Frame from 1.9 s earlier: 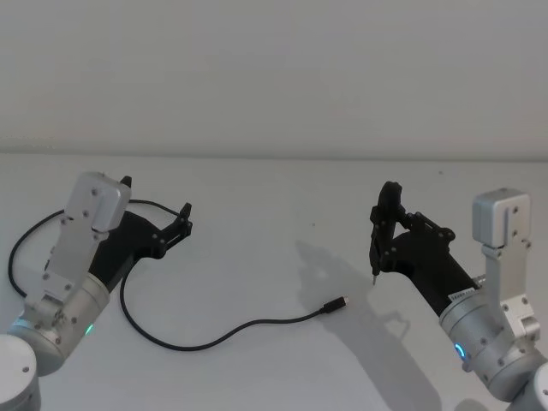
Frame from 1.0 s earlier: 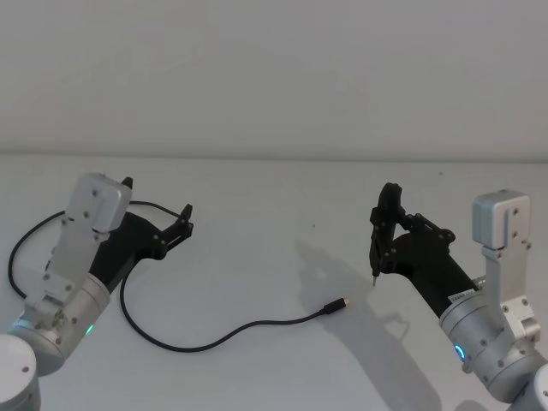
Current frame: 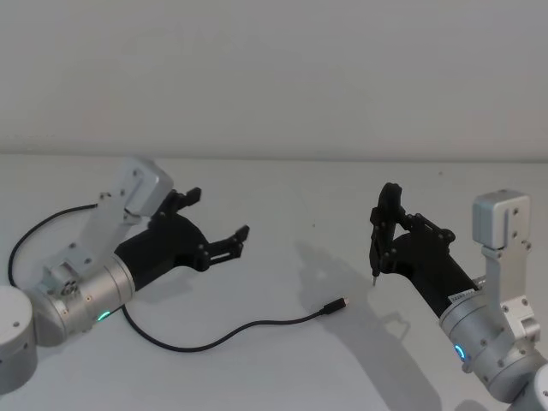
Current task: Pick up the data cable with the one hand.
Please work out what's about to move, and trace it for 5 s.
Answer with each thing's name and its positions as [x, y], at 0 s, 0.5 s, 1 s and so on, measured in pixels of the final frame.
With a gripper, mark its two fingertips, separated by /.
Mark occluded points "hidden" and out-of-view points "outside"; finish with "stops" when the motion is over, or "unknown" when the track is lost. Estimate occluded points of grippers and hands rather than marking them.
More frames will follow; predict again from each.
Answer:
robot's left gripper: [201, 188]/[245, 226] [241, 218]/[274, 263] [253, 252]/[278, 300] [253, 272]/[274, 321] [251, 287]/[272, 334] [250, 291]/[272, 333] [252, 294]/[271, 328] [253, 297]/[270, 327] [255, 299]/[269, 325] [256, 302]/[268, 324] [256, 304]/[266, 322]

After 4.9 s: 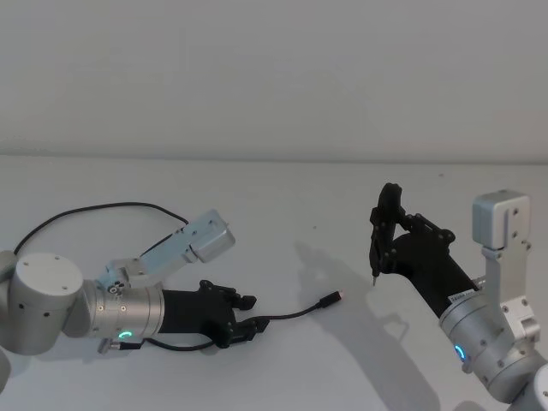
black data cable: [142, 277] [142, 277] [142, 276] [141, 275] [141, 274] [140, 273] [146, 265] [153, 257] [156, 254] stops
black test pen: [384, 230] [384, 230] [384, 230] [384, 230] [384, 230] [385, 226] [390, 203] [391, 186] [383, 184] [375, 183] [373, 183]
robot's left gripper: [256, 304]/[267, 322] [257, 306]/[265, 320] [257, 308]/[263, 318] [257, 309]/[261, 316] [258, 311]/[260, 315] [258, 309]/[260, 313] [264, 290]/[266, 294] [269, 277]/[271, 281] [271, 273]/[273, 277] stops
robot's right gripper: [375, 207]/[391, 203] [375, 208]/[391, 203] [375, 208]/[391, 203] [375, 208]/[391, 203] [375, 208]/[391, 203] [377, 205]/[392, 200] [383, 180]/[400, 176] [387, 160]/[404, 157] [380, 159]/[397, 156] [371, 162]/[387, 159] [367, 161]/[383, 158]

